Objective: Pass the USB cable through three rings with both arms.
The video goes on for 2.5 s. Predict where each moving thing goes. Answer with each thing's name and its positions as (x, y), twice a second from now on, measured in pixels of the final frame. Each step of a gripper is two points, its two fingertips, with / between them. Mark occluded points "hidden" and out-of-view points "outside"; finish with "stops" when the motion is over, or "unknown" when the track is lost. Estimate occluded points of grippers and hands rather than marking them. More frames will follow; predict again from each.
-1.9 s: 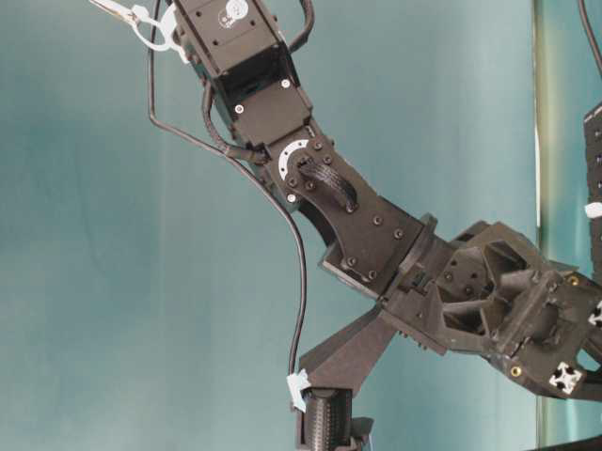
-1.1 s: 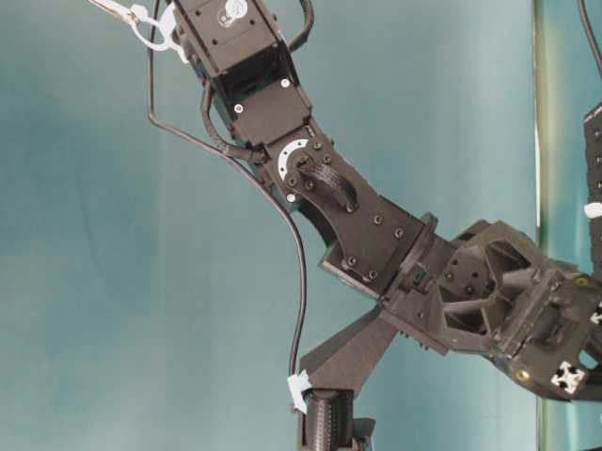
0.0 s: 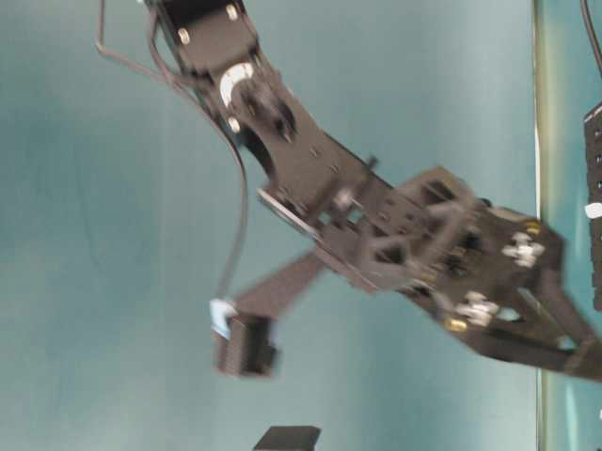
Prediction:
black USB cable: hidden (596, 448) (588, 444) (576, 442) (570, 442) (568, 442)
right gripper: outside (523, 357)/(510, 370) (475, 216)/(440, 222) (438, 108)/(414, 134) (445, 74)/(422, 106) (465, 82)/(439, 111)

